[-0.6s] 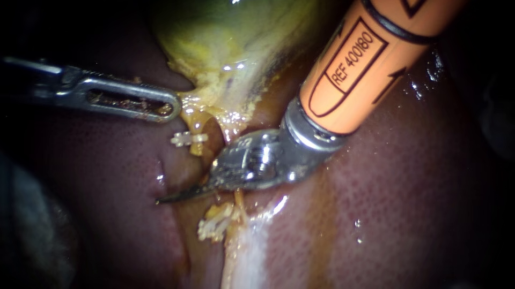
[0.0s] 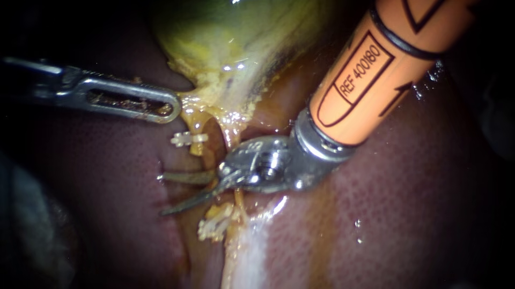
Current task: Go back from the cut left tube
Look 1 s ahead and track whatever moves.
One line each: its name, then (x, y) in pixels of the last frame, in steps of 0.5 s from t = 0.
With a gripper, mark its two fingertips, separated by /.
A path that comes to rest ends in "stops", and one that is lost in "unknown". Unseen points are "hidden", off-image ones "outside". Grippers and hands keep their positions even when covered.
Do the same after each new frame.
right gripper: (159, 177)/(161, 214) (209, 170)/(207, 214) (291, 155)/(294, 207)

